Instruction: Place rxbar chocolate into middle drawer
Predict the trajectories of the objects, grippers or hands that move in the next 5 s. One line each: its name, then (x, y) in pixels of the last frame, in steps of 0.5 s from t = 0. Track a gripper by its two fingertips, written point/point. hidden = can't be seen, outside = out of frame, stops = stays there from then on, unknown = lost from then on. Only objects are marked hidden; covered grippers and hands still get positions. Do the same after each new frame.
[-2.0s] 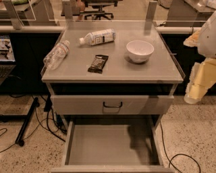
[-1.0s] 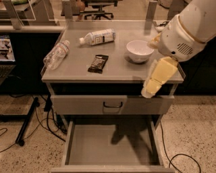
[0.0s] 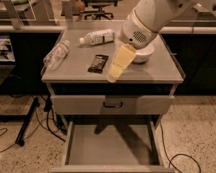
robot gripper with yellow fingers: (111, 80)/(118, 38) (112, 82)/(120, 41) (108, 76)/(116, 40) (103, 70)/(112, 38) (102, 69)/(111, 38) (100, 68)/(108, 38) (96, 68)/(104, 39) (96, 72)/(104, 43) (98, 76)/(106, 47) (97, 78)/(105, 49) (95, 78)/(103, 49)

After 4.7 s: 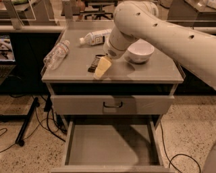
robot gripper with yellow fingers: (97, 78)/(105, 49) (94, 77)/(103, 49) (91, 75)/(99, 47) (90, 75)/(97, 47) (90, 75)/(97, 50) (90, 74)/(98, 52) (91, 73)/(99, 55) (91, 73)/(99, 55) (91, 73)/(99, 55) (92, 70)/(99, 55) (92, 67)/(97, 54)

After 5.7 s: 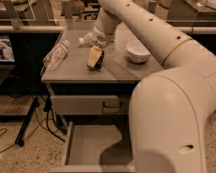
black rxbar chocolate bar: (96, 59) (99, 66) (103, 76) (104, 83) (102, 90) (106, 109) (116, 125) (122, 127) (129, 130) (133, 128) (135, 127)
robot gripper with yellow fingers: (90, 66)/(95, 52) (93, 72)/(98, 58) (97, 83)/(102, 67) (98, 90)/(102, 72) (94, 96)/(99, 77) (96, 115)/(104, 93) (104, 130)/(115, 108) (111, 131)/(122, 112) (118, 133)/(129, 117) (124, 129)/(134, 117) (126, 128)/(137, 117)

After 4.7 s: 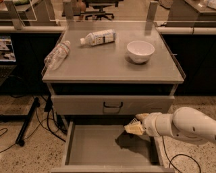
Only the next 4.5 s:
black rxbar chocolate bar: (134, 127) (135, 127) (137, 130) (137, 130) (135, 129) (135, 132) (132, 136) (132, 137) (130, 140) (129, 142)
robot gripper with yellow fingers: (125, 128)/(136, 117) (127, 127)/(137, 118) (130, 130)/(140, 123) (130, 131)/(140, 124) (129, 131)/(138, 123) (128, 133)/(138, 126) (126, 136)/(135, 131) (126, 137)/(134, 132) stops

